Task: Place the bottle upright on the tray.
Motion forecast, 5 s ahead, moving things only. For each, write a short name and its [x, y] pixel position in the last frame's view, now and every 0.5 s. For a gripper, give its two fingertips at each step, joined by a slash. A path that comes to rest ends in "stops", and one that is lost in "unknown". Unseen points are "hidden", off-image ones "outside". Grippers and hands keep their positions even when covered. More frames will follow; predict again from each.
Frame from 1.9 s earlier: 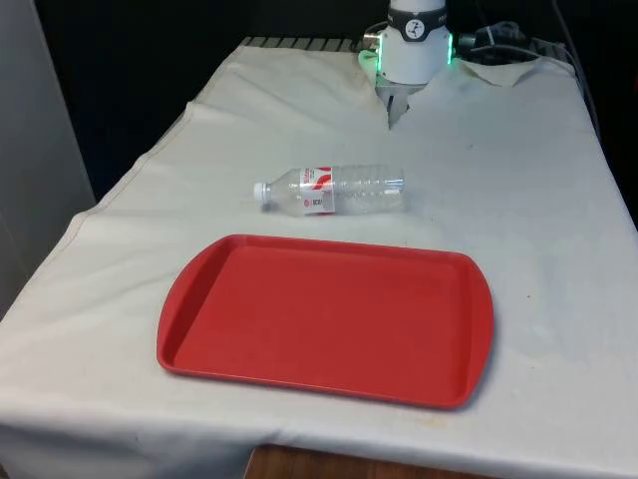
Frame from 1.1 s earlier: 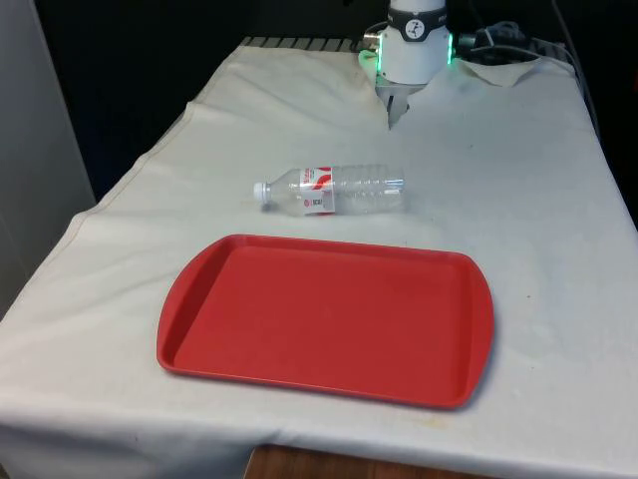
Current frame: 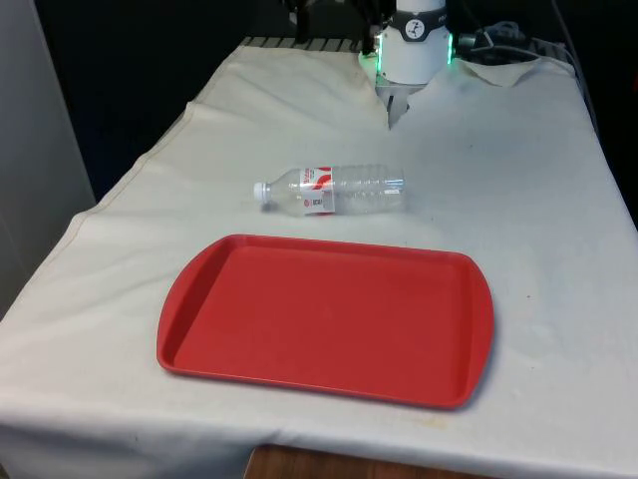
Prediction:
black robot gripper: [366, 53]/[301, 42] [366, 77]/[304, 64] [362, 98]/[304, 82] [351, 101]/[295, 85] [348, 109]/[296, 93] [347, 120]/[300, 103] [347, 130]/[304, 111] [342, 137]/[305, 115] [339, 145]/[308, 120] [336, 147]/[310, 120] [331, 155]/[309, 126]

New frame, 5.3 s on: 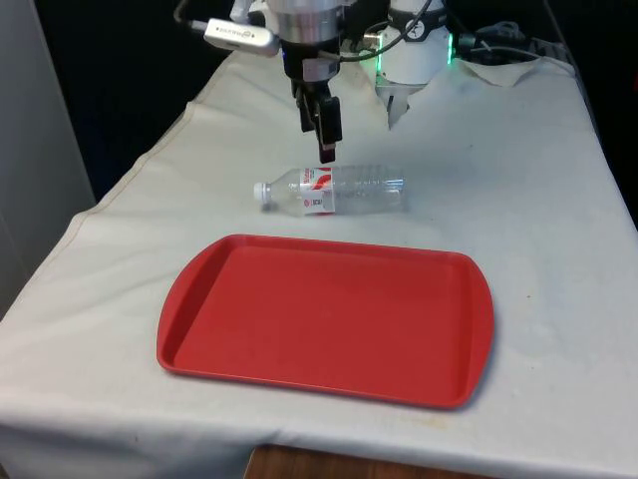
black robot gripper: [328, 161]/[308, 130] [322, 172]/[307, 139] [320, 182]/[309, 147] [321, 186]/[314, 151] [318, 190]/[314, 156] [308, 195]/[305, 160] [298, 199]/[297, 165] [294, 203]/[294, 169] [299, 208]/[298, 173] [303, 213]/[302, 177] [307, 214]/[305, 181]

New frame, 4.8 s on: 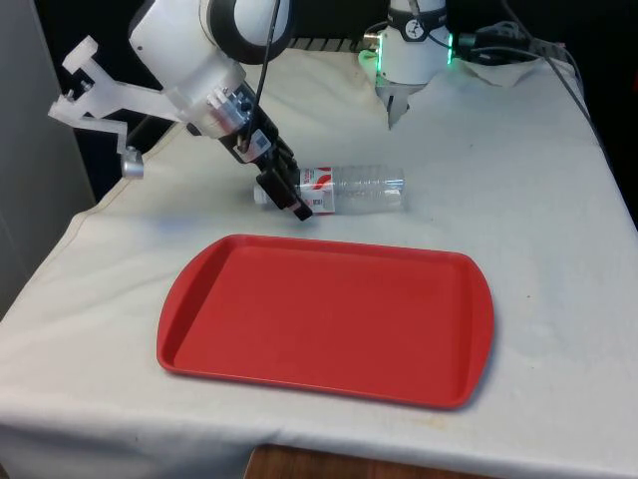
clear plastic water bottle: [337, 190] [337, 190] [335, 185] [328, 166] [322, 146] [315, 127] [308, 107] [297, 92] [282, 86] [269, 86] [269, 92]
black robot gripper: [306, 216]/[305, 180] [308, 212]/[306, 184] [308, 204]/[305, 187] [301, 184]/[299, 167] [293, 163]/[291, 146] [284, 143]/[282, 126] [274, 123]/[272, 107] [262, 106]/[260, 90] [247, 98]/[247, 82] [232, 96]/[234, 80] [232, 98]/[234, 82]

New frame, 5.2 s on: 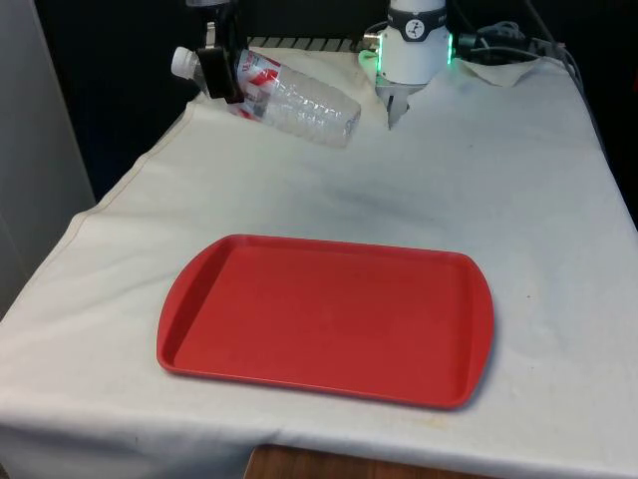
clear plastic water bottle: [272, 95] [265, 105] [256, 109] [250, 116] [241, 124] [231, 129] [234, 134] [250, 141] [263, 165] [275, 188] [281, 204]
black robot gripper: [235, 101]/[237, 85] [228, 108]/[231, 91] [218, 110]/[224, 93] [213, 117]/[220, 99] [204, 122]/[212, 104] [194, 125]/[203, 106] [197, 129]/[207, 110] [216, 133]/[227, 114] [233, 156]/[244, 136] [248, 178]/[259, 157] [254, 192]/[267, 170]

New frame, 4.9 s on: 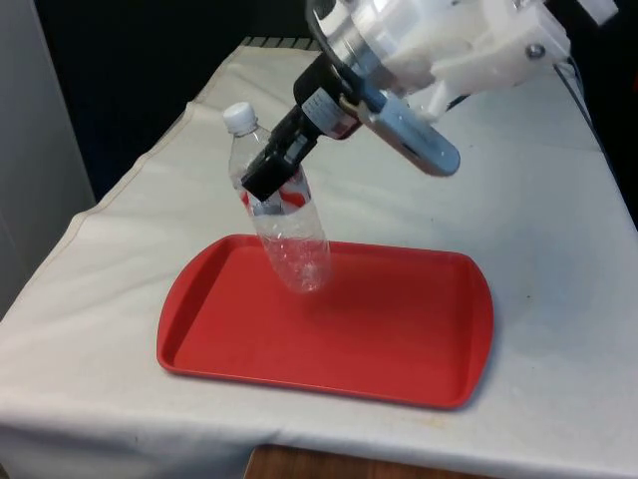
clear plastic water bottle: [280, 202] [286, 213] [294, 218] [295, 221] [297, 223] [300, 225] stops
black robot gripper: [253, 191]/[265, 169] [259, 199]/[272, 177] [269, 201]/[280, 180] [271, 202]/[282, 181] [269, 209]/[283, 180] [267, 217]/[285, 180] [265, 222]/[287, 178] [264, 209]/[289, 165] [262, 176]/[289, 136] [258, 140]/[290, 104] [253, 109]/[290, 78]

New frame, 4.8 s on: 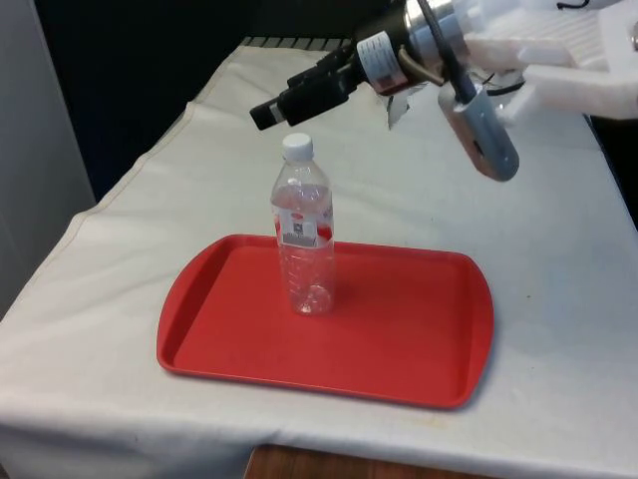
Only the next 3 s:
black robot gripper: [254, 119]/[290, 86] [252, 95]/[290, 66] [253, 98]/[292, 67] [257, 108]/[301, 78] [267, 119]/[316, 92] [271, 95]/[322, 70] [280, 83]/[333, 61]

